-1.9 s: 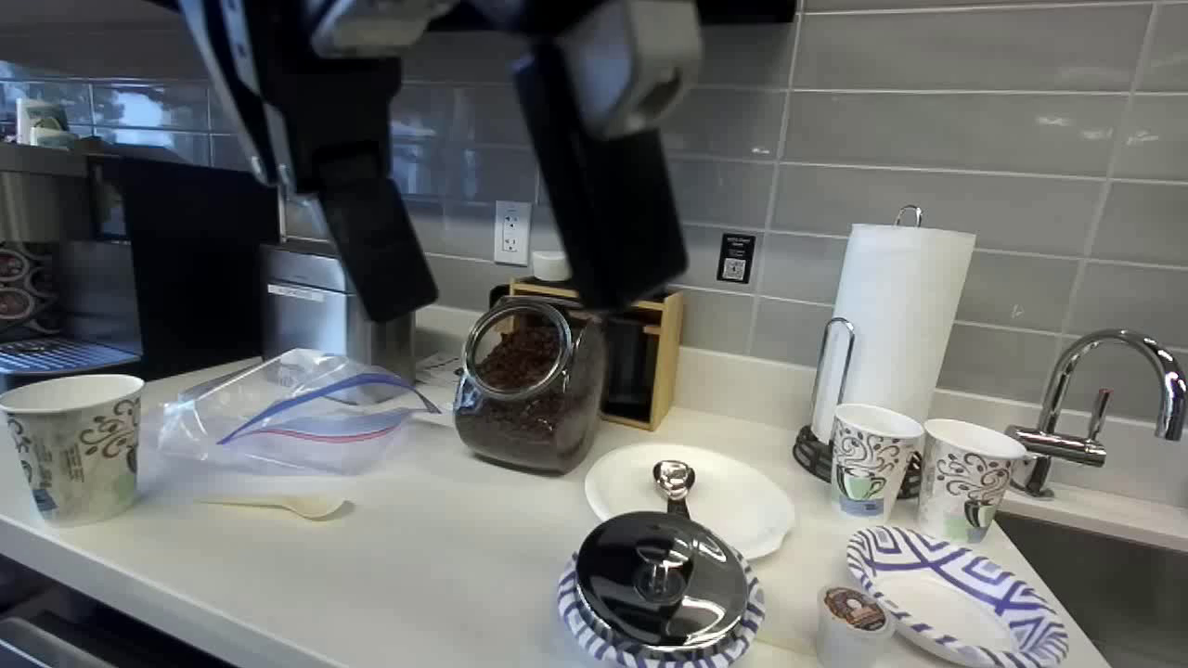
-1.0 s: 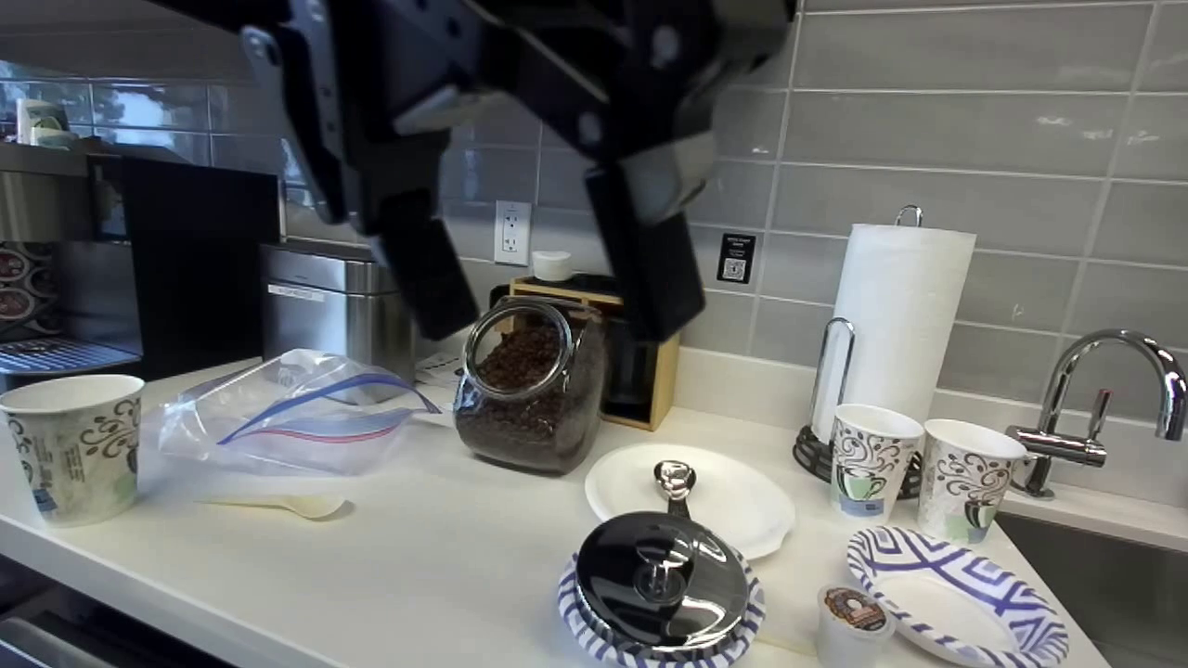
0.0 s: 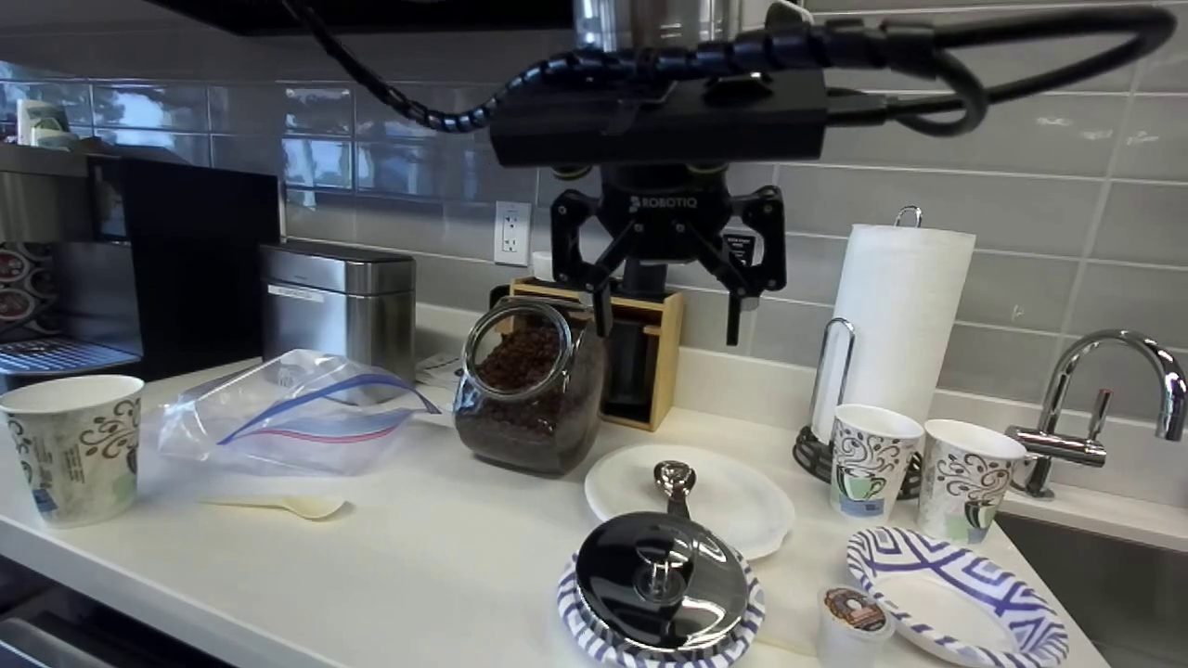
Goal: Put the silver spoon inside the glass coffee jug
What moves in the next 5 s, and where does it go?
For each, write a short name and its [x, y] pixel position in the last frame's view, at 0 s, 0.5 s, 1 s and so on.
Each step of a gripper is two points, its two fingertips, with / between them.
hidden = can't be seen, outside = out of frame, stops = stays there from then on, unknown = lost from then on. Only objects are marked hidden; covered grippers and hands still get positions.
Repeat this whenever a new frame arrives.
gripper: [728, 340]/[610, 334] [741, 361]/[635, 354] [751, 375]/[647, 369] [714, 446]/[616, 430] [715, 487]/[624, 469] [722, 499]/[634, 480] [720, 503]/[638, 486] [712, 507]/[647, 495] [708, 513]/[650, 503] [687, 511]/[679, 510] [696, 509]/[669, 505]

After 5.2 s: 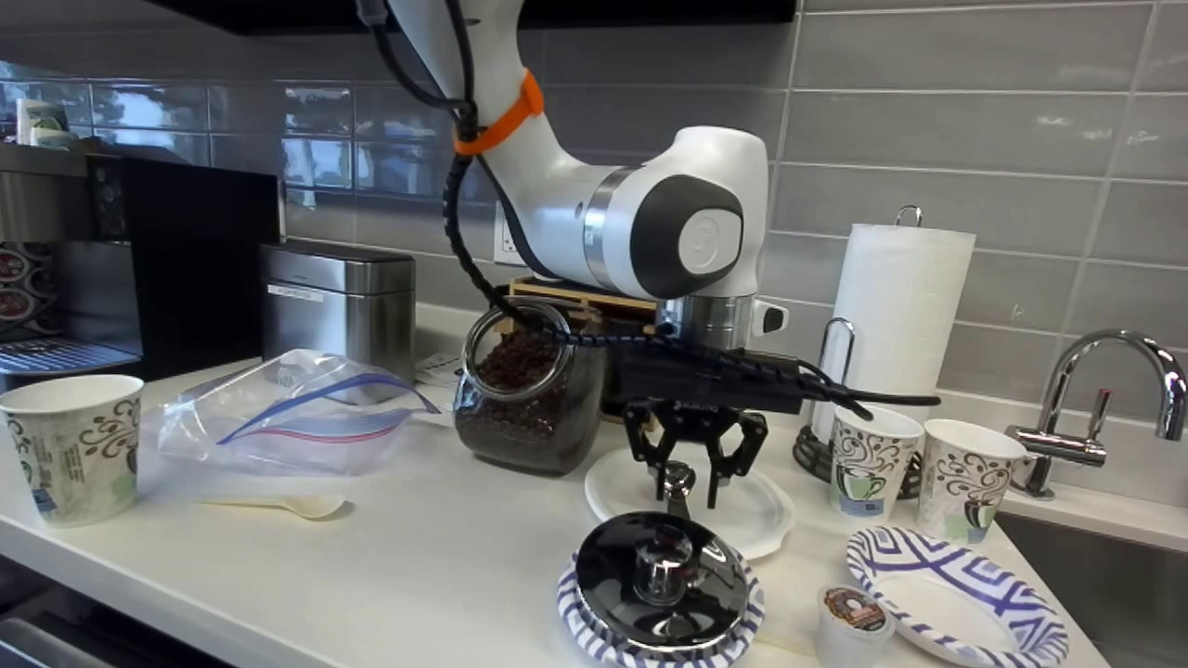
silver spoon: [676, 492] [676, 492] [676, 492] [676, 492] [676, 492] [670, 477] [661, 454] [652, 430] [598, 405] [560, 383] [531, 362]
gripper: [710, 502]/[663, 496] [719, 487]/[639, 477] [708, 497]/[649, 490] [693, 502]/[661, 499] [694, 506]/[655, 501] [685, 506]/[664, 503] [689, 479]/[669, 477] [667, 444]/[645, 441] [613, 429]/[589, 425] [558, 401]/[531, 396] [531, 364]/[505, 359]

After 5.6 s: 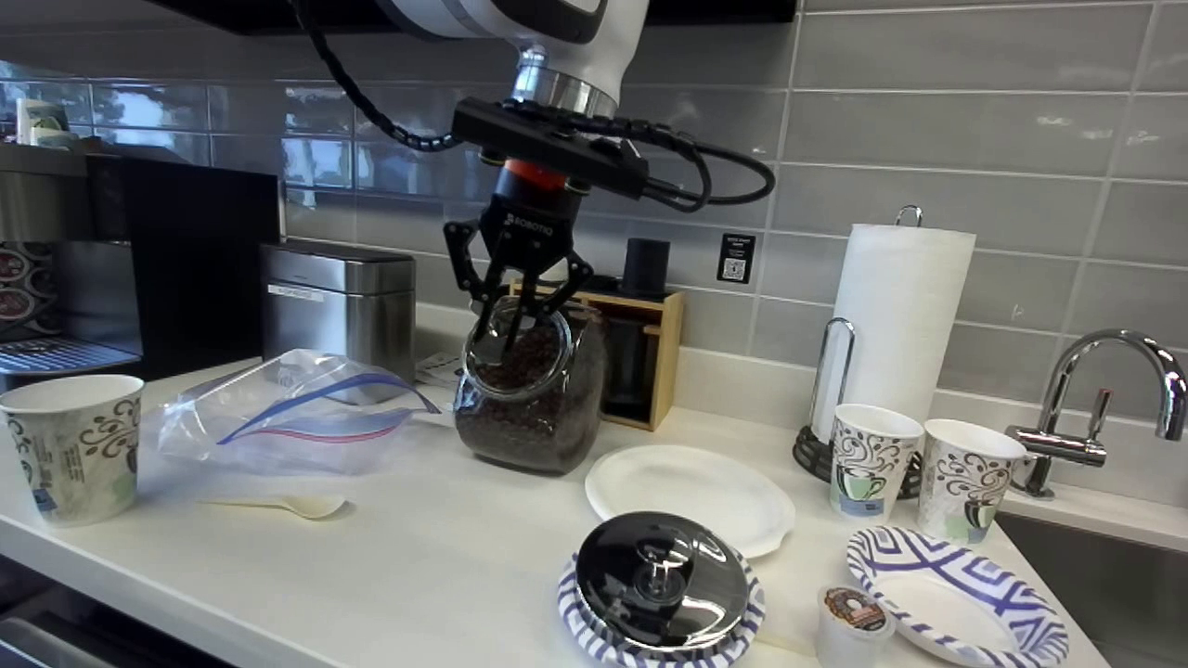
silver spoon: [496, 336] [502, 341] [509, 348] [513, 353] [514, 353] [518, 353] [523, 354] stops
gripper: [508, 351]/[484, 344] [511, 360]/[489, 353] [525, 368]/[506, 363] [524, 368]/[505, 362] [522, 367]/[504, 361] [525, 366]/[508, 359] [529, 369]/[513, 363] [532, 370]/[509, 361] [541, 367]/[503, 353] [548, 366]/[505, 351] [529, 364]/[524, 362]

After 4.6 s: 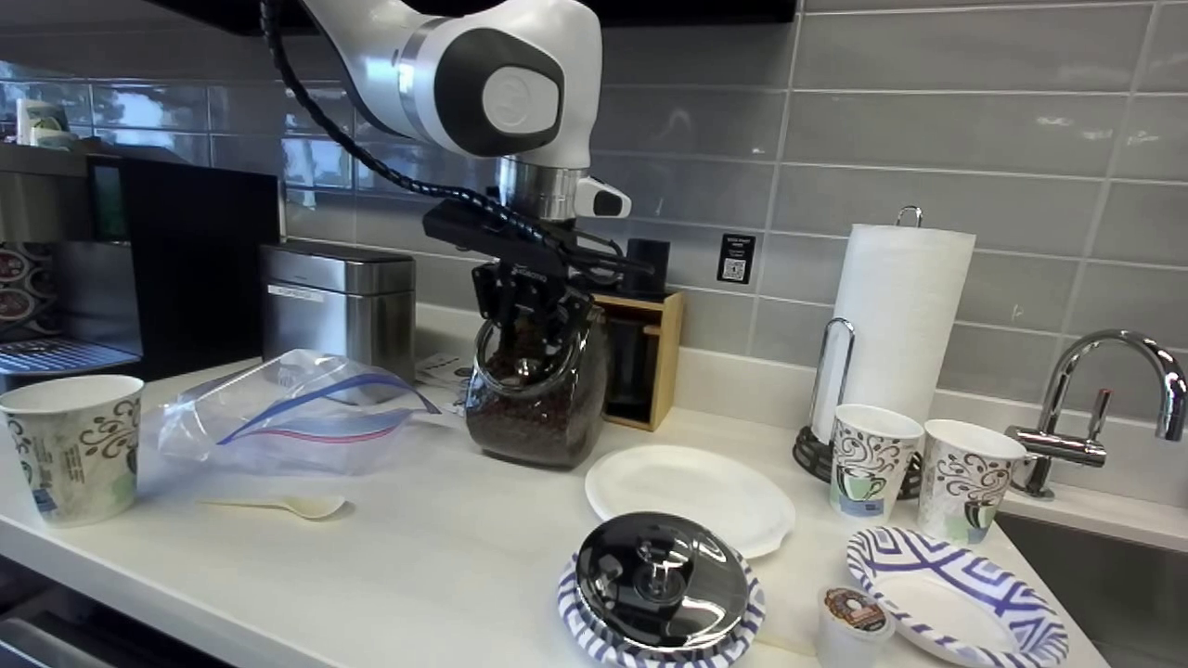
gripper: [544, 367]/[509, 355] [528, 361]/[528, 360] [506, 369]/[506, 369] [498, 391]/[498, 391] [507, 395]/[506, 395] [506, 394]/[505, 394] [509, 385]/[509, 385] [514, 383]/[514, 383] [507, 387]/[506, 387] [503, 398]/[502, 398] [512, 395]/[511, 395]

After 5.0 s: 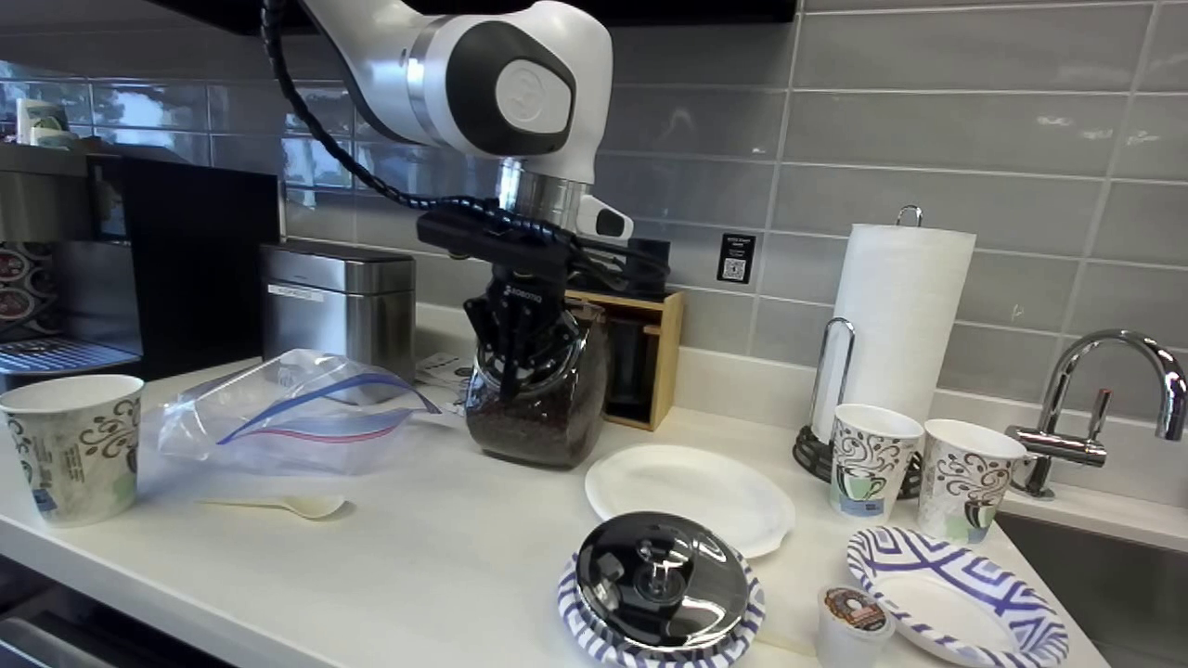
gripper: [512, 395]/[511, 395] [513, 394]/[512, 393] [519, 380]/[518, 380] [526, 381]/[526, 380] [530, 376]/[530, 375] [542, 378]/[508, 363] [538, 375]/[469, 344] [556, 365]/[483, 341] [553, 354]/[475, 333] [552, 333]/[466, 312] [542, 308]/[454, 288]

